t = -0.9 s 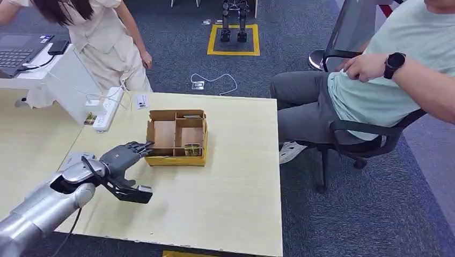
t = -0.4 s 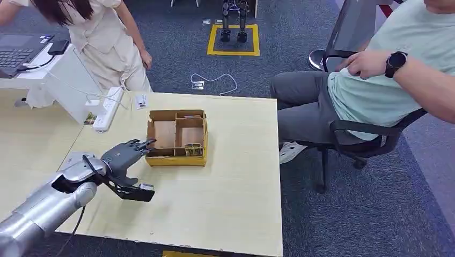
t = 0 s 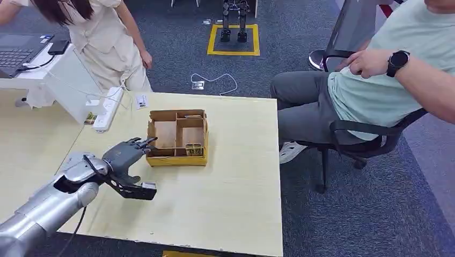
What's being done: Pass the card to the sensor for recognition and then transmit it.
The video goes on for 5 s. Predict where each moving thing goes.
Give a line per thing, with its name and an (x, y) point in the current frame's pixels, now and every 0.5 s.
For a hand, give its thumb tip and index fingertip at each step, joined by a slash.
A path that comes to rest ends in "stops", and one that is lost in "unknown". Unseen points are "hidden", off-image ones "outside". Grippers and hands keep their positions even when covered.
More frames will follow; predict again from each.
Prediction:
white round device: (350, 68) (351, 67) (353, 64) (355, 60) (356, 62) (358, 67) (355, 62) (355, 57) (352, 58) (349, 61) (347, 64)
robot hand: (140, 178)/(156, 147) (149, 177)/(166, 143) (149, 174)/(166, 138) (150, 170)/(165, 134) (151, 168)/(165, 131) (147, 173)/(164, 136) (134, 180)/(151, 144) (146, 177)/(162, 140) (159, 172)/(171, 135) (168, 167)/(177, 130) (166, 165)/(173, 127)
human hand on the left: (144, 65)/(149, 70) (144, 65)/(149, 70) (143, 81)/(148, 85) (141, 98)/(147, 101) (146, 110)/(154, 110) (154, 109)/(164, 109) (155, 108)/(165, 107) (150, 99)/(157, 100) (155, 99)/(163, 101) (161, 101)/(171, 104) (161, 101)/(171, 104)
human hand on the right: (346, 65)/(338, 69) (348, 65)/(342, 67) (350, 62)/(344, 64) (352, 59)/(347, 61) (354, 61)/(349, 64) (356, 66)/(351, 70) (353, 61)/(347, 64) (352, 58)/(344, 61) (349, 59)/(341, 62) (346, 61)/(338, 64) (345, 64)/(337, 68)

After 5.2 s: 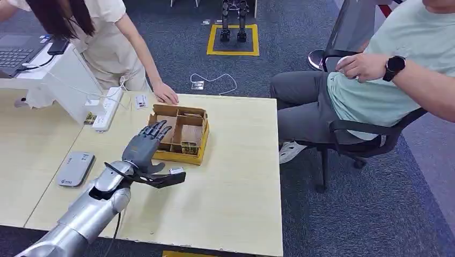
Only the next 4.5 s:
gold card: (160, 146) (160, 146) (160, 146) (159, 147) (156, 149) (149, 141) (124, 103) (98, 64) (90, 49) (84, 36)
white round device: (346, 65) (348, 66) (349, 67) (349, 67) (353, 60) (364, 32) (352, 27) (323, 33) (321, 38) (326, 46)
robot hand: (164, 164)/(171, 127) (159, 164)/(164, 126) (158, 164)/(163, 127) (157, 158)/(161, 135) (155, 151)/(158, 144) (149, 142)/(151, 135) (122, 103)/(122, 94) (95, 62)/(94, 53) (88, 52)/(85, 39) (81, 59)/(74, 29)
human hand on the left: (161, 101)/(171, 104) (161, 101)/(171, 104) (161, 101)/(171, 104) (161, 101)/(171, 104) (158, 97)/(167, 101) (142, 79)/(146, 85) (119, 63)/(129, 75) (105, 65)/(118, 73) (97, 53)/(98, 62) (92, 36)/(87, 43)
human hand on the right: (344, 65)/(336, 69) (346, 66)/(338, 70) (347, 67)/(339, 70) (347, 67)/(340, 70) (352, 61)/(344, 63) (366, 38)/(356, 34) (355, 34)/(345, 30) (326, 41)/(316, 36) (324, 46)/(312, 39) (329, 54)/(318, 49)

